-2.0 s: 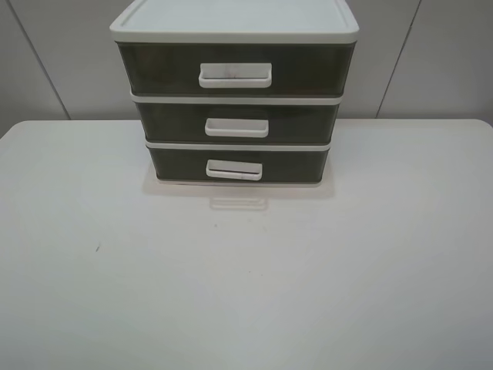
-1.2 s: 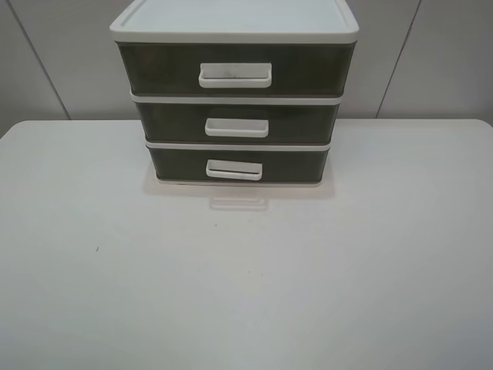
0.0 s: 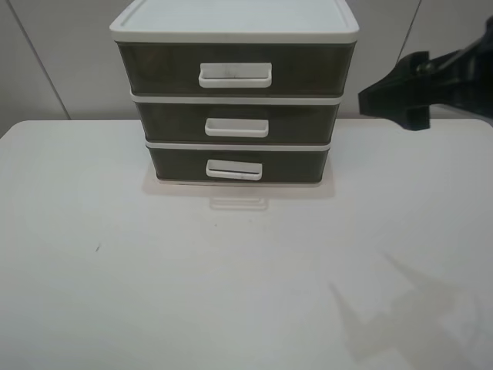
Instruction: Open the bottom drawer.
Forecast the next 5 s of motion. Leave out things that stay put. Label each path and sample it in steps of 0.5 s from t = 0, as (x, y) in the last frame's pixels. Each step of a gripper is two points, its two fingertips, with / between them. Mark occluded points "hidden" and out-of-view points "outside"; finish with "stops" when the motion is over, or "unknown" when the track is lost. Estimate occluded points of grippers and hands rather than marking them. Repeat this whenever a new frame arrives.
black robot gripper: (360, 104)/(389, 77) (250, 181)/(294, 123) (234, 223)/(257, 162) (232, 226)/(249, 165) (235, 224)/(248, 165) (240, 220)/(252, 162) (239, 224)/(249, 166) (237, 223)/(246, 165) (237, 222)/(244, 165) (238, 185)/(240, 175) (240, 187)/(241, 177)

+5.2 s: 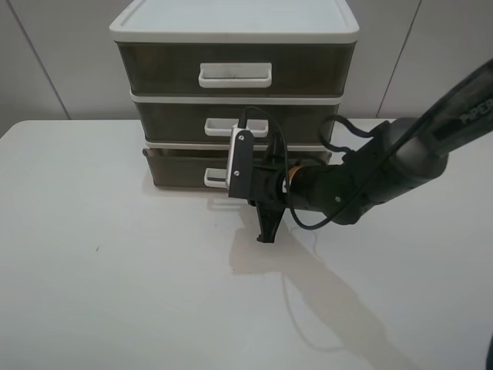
translucent gray drawer with white handle: (236, 169) (236, 177) (235, 186) (234, 192) stops
black robot gripper: (240, 188)/(242, 178) (239, 205)/(240, 194) (237, 221)/(239, 210) (236, 232)/(238, 221) (230, 238)/(246, 195) (288, 196)/(326, 153) outside outside outside outside outside

